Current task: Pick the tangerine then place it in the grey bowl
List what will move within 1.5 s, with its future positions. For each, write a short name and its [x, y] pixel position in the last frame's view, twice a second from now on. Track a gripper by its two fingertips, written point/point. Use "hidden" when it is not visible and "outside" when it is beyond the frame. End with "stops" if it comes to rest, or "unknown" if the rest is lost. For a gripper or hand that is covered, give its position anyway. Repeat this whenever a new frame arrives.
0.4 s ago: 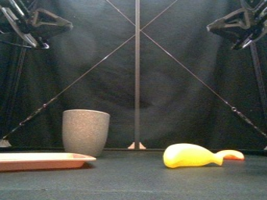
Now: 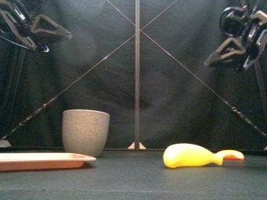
right gripper: [205, 63]/[206, 66] [222, 98]/[224, 105] [232, 127]/[236, 134] [229, 146]/[232, 147]

